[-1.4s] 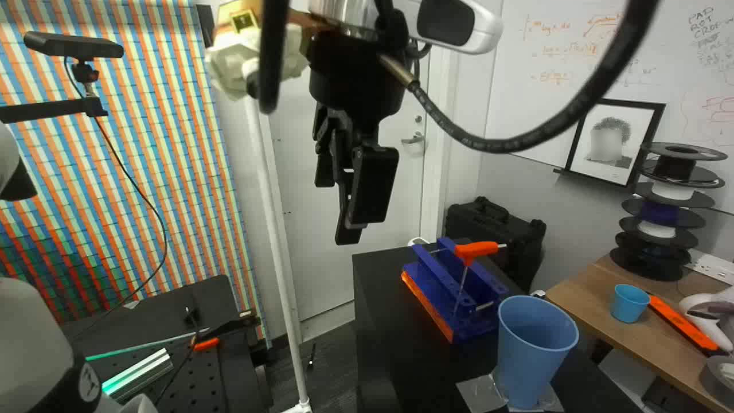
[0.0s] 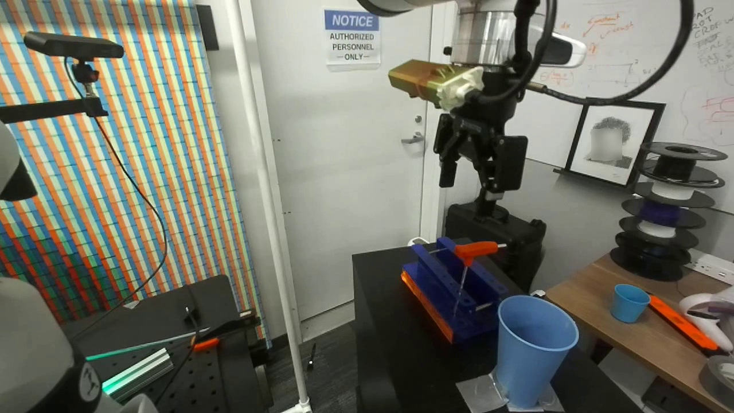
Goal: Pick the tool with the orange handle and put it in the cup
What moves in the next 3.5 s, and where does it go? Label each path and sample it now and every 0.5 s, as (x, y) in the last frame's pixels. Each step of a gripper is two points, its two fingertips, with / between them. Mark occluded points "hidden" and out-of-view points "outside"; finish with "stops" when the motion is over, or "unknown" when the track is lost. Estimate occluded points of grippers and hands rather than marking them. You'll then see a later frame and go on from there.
orange-handled T hex key: (470, 262) (470, 262) (466, 263) (467, 256) (476, 224) (506, 213) (520, 244) (515, 279)
gripper: (481, 215)/(445, 189) (495, 267)/(460, 239) (477, 277)/(456, 260) (475, 266)/(469, 261) (486, 231)/(479, 227) (519, 202)/(511, 198) (546, 252)/(537, 245) (533, 287)/(517, 274)

